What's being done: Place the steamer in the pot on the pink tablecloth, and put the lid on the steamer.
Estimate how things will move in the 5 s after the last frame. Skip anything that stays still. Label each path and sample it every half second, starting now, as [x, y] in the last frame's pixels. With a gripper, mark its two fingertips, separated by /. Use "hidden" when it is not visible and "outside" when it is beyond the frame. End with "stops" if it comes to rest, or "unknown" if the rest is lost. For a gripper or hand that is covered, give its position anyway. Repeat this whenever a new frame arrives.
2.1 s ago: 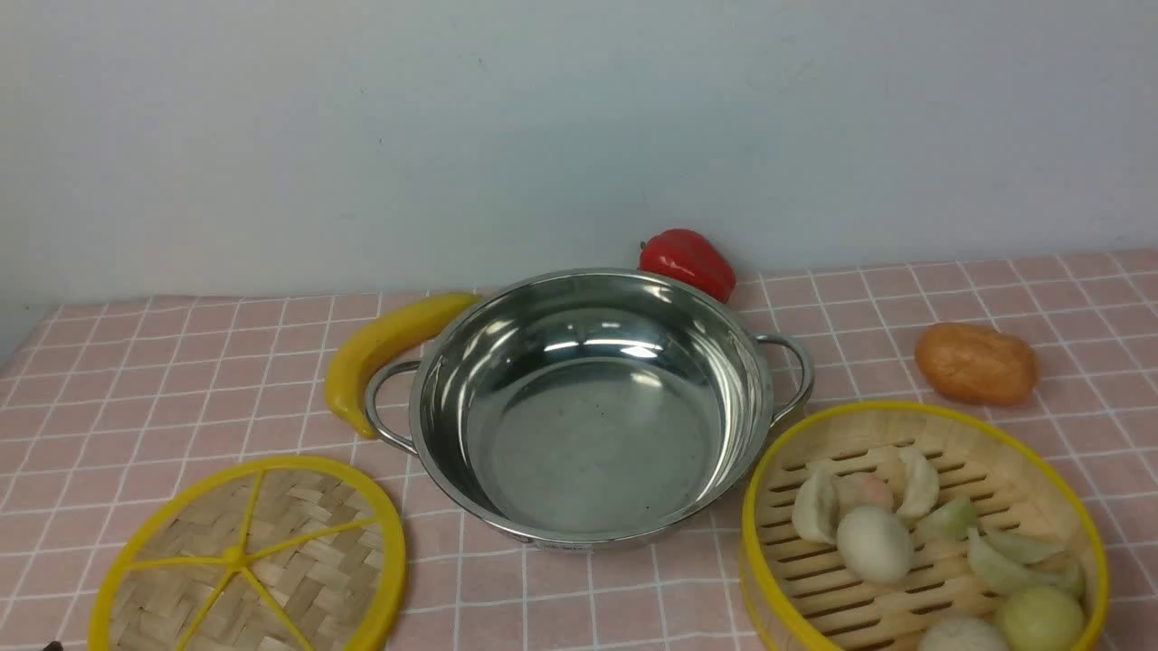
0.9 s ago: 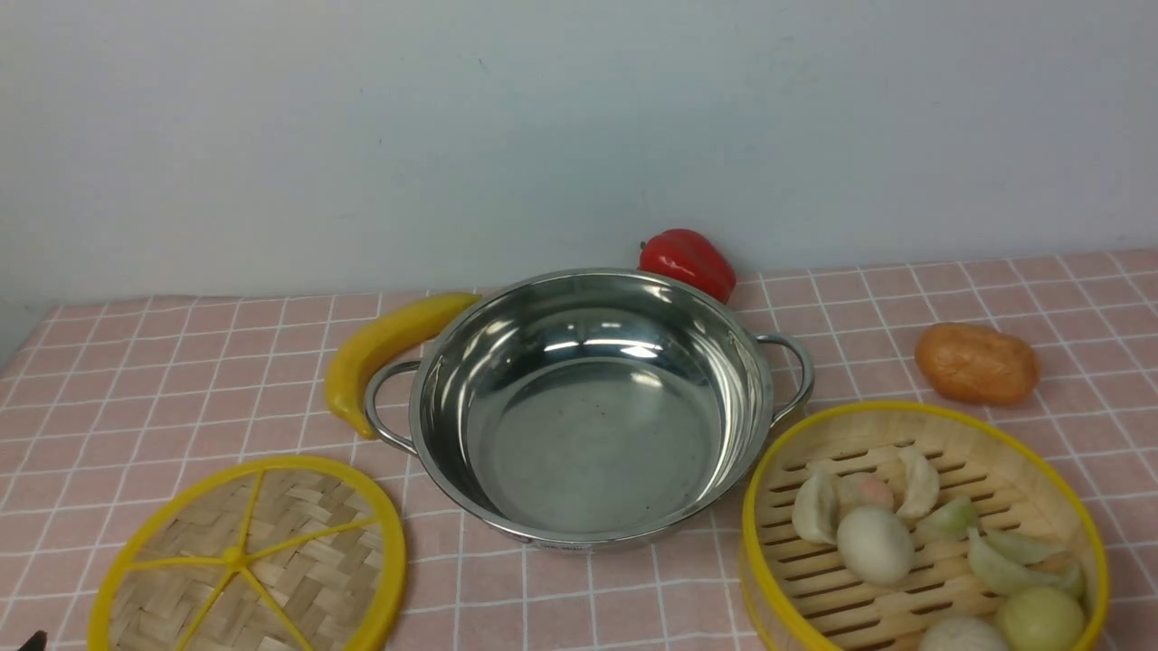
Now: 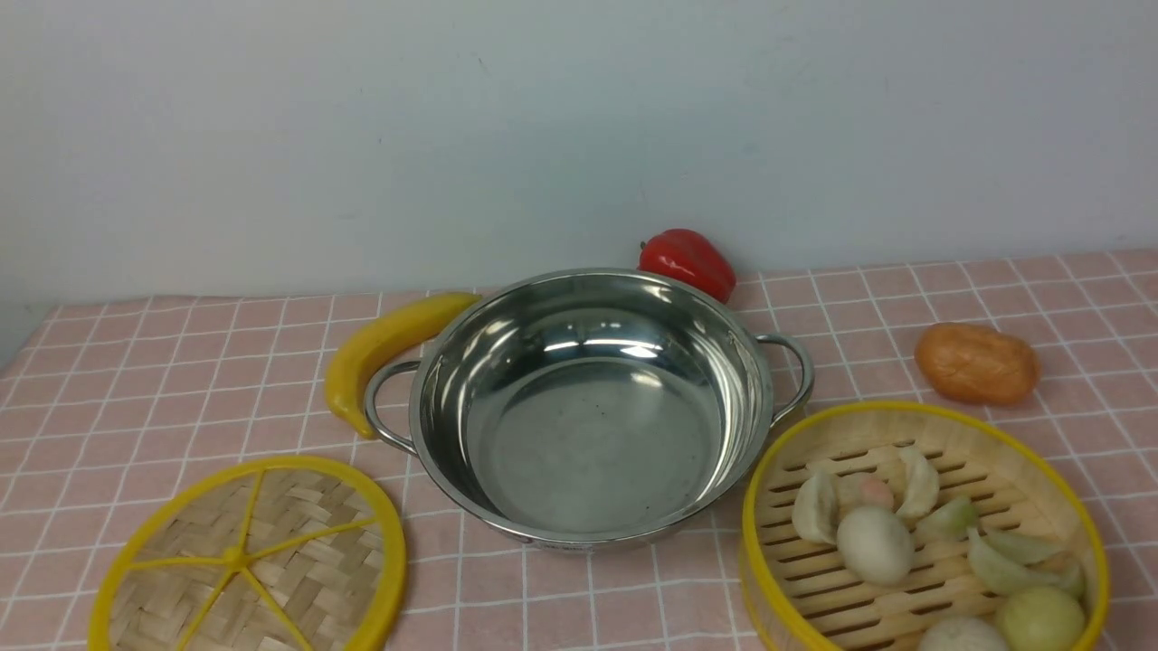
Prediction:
yellow-rimmed bamboo steamer with food: [923, 552] [923, 552] [923, 552] [923, 552] [923, 552] [923, 552] [923, 552] [944, 571] [951, 563] [828, 374] [732, 357]
robot's left gripper: outside outside outside [10, 544]/[69, 538] outside [107, 634]/[159, 632] stops
robot's right gripper: outside outside outside outside [1138, 439]/outside [1053, 479]/[1089, 475] [1049, 504]/[1085, 499] [1079, 529]/[1089, 528] outside [1034, 330]/[1045, 329] [716, 285]/[725, 284]

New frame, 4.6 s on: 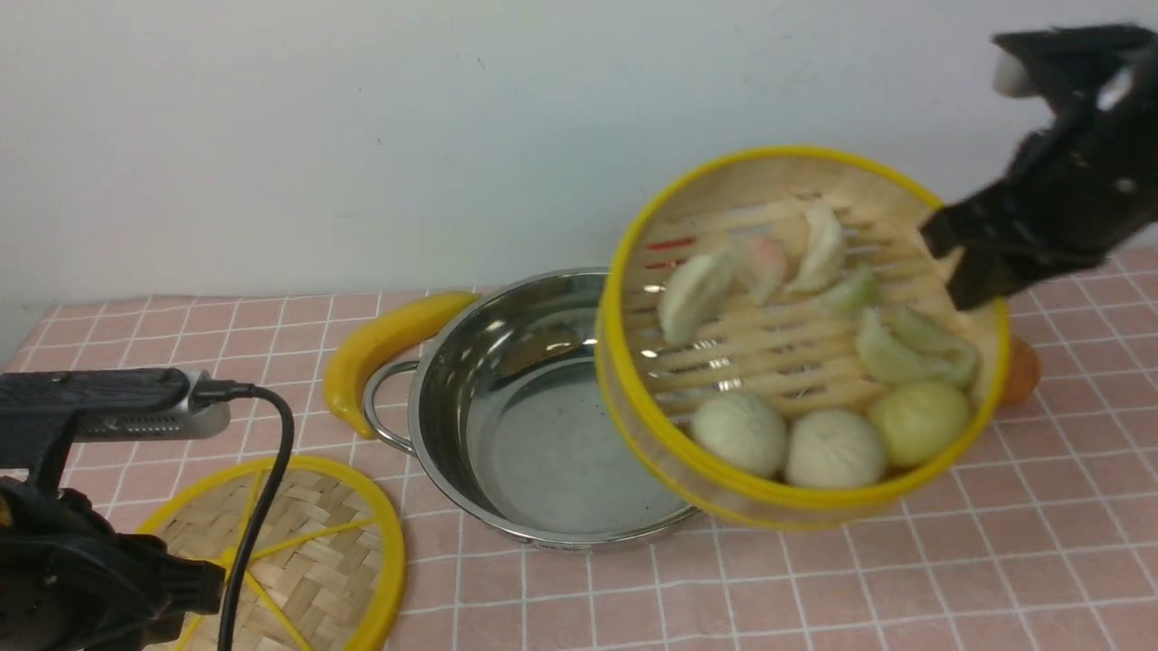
yellow-rimmed bamboo steamer with food: [803, 336] [714, 363] [625, 389] [590, 401] stops
yellow-rimmed woven bamboo lid: [246, 570] [246, 570] [246, 570] [246, 570] [246, 570] [246, 570] [246, 570] [150, 391] [511, 357] [575, 373] [588, 378]
robot's left gripper: [109, 631]/[160, 630] [109, 632]/[160, 631] [109, 632]/[160, 631] [122, 595]/[172, 595] [133, 547]/[181, 548] [203, 535]/[244, 538] [222, 566]/[250, 568] [117, 360]/[143, 363] [496, 304]/[513, 316] [563, 320]/[578, 332] [574, 332]/[588, 345]
robot's right gripper: [962, 290]/[972, 289] [710, 303]/[718, 302] [717, 355]/[725, 354] [700, 355]/[735, 350] [749, 87]/[805, 82] outside outside outside outside outside outside

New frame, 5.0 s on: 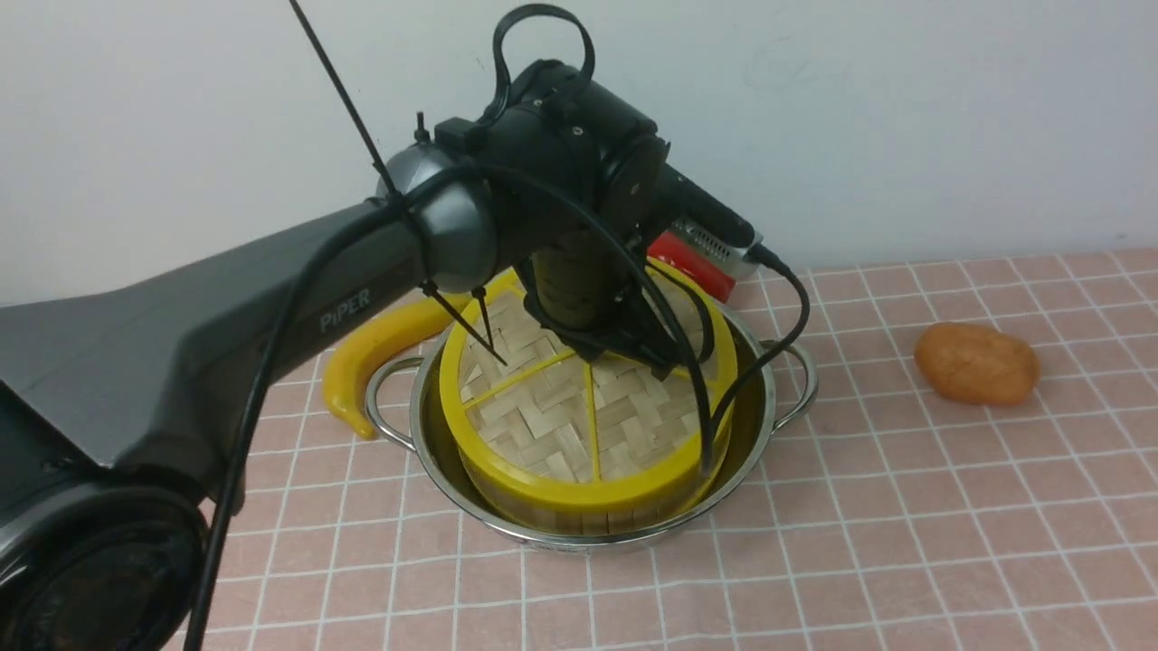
robot's left gripper: [574, 332]/[588, 345] [574, 328]/[588, 341] [569, 332]/[584, 344] [567, 322]/[594, 344] [571, 325]/[592, 342] [577, 328]/[598, 344] [578, 328]/[599, 344] [580, 329]/[596, 341] [586, 324]/[602, 335] [585, 329]/[601, 340] [520, 113]/[612, 167]

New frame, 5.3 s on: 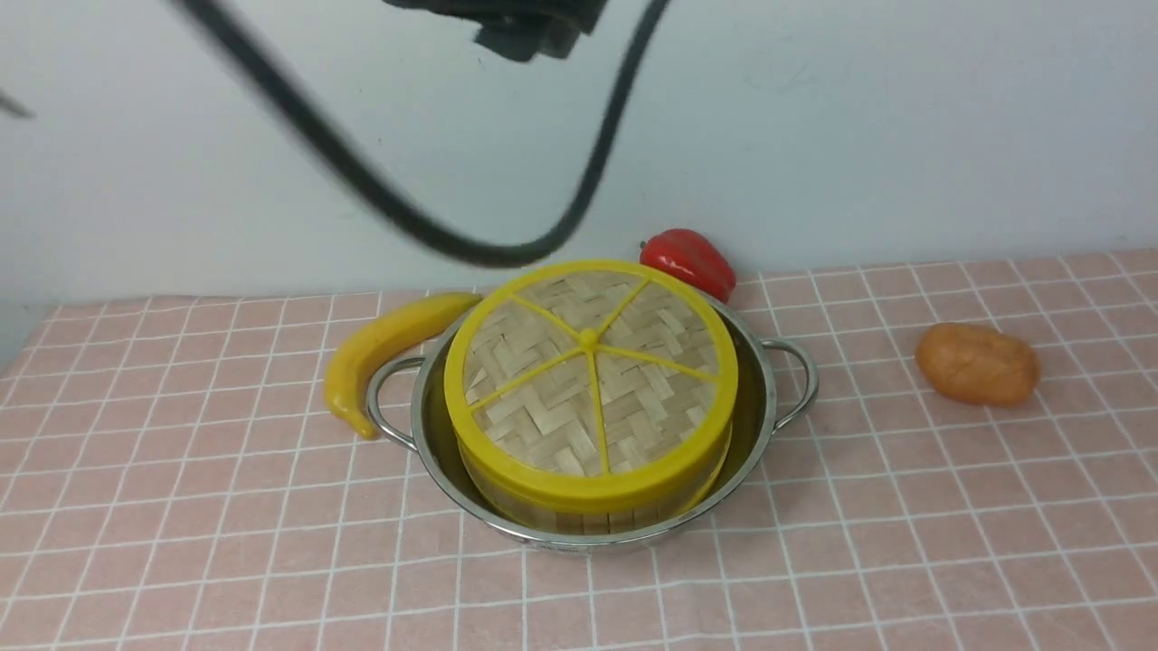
robot's left gripper: outside/[531, 34] [144, 317]/[144, 317] [38, 508]/[39, 509] outside outside [20, 637]/[34, 638] [16, 637]/[38, 637] [13, 636]/[41, 637] stops

